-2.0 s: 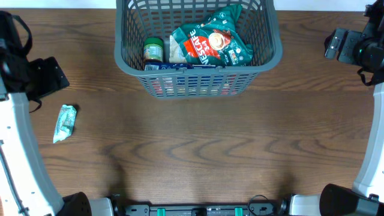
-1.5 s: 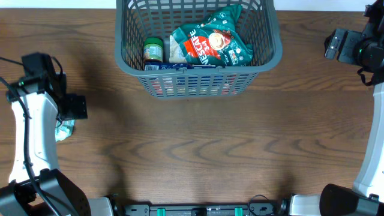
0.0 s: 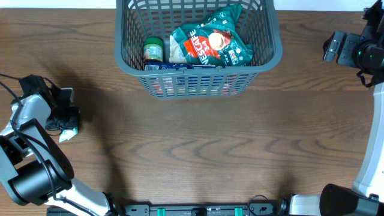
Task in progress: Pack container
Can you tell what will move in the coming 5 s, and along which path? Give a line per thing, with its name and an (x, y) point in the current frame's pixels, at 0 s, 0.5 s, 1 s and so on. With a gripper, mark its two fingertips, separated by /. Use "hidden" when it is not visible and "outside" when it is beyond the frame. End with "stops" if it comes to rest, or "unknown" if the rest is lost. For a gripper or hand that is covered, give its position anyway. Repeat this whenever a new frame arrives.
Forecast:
small light teal packet: (70, 124) (53, 80) hidden (160, 41) (169, 49) (172, 50) stops
robot's left gripper: (73, 124)/(74, 124) (54, 65)/(56, 65) outside (164, 26)/(165, 28) (157, 20)/(174, 43) (95, 26)/(131, 49) (54, 72)/(101, 84) (76, 110)/(115, 114) (74, 120)/(113, 120) stops
robot's right gripper: (332, 45)/(372, 54) (332, 46)/(371, 54) (332, 46)/(371, 54) (331, 50)/(370, 58) (332, 46)/(371, 54) (324, 23)/(362, 27) (330, 58)/(373, 65) (293, 108)/(329, 109) (287, 121)/(321, 122) (287, 122)/(321, 123) (290, 138)/(329, 136)

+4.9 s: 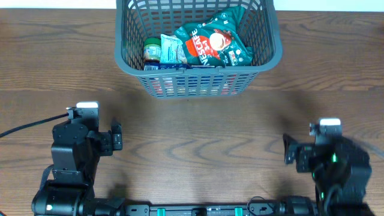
robot's left gripper: (74, 120)/(112, 120) (74, 120)/(112, 120) (74, 120)/(112, 120) (74, 120)/(112, 120) (74, 120)/(112, 120) (74, 120)/(112, 120) (72, 118)/(110, 114) (81, 120)/(117, 116) (98, 121)/(131, 123) stops
robot's right gripper: (291, 134)/(329, 134) (287, 133)/(329, 126) (265, 118)/(302, 110) (259, 124)/(292, 117) stops

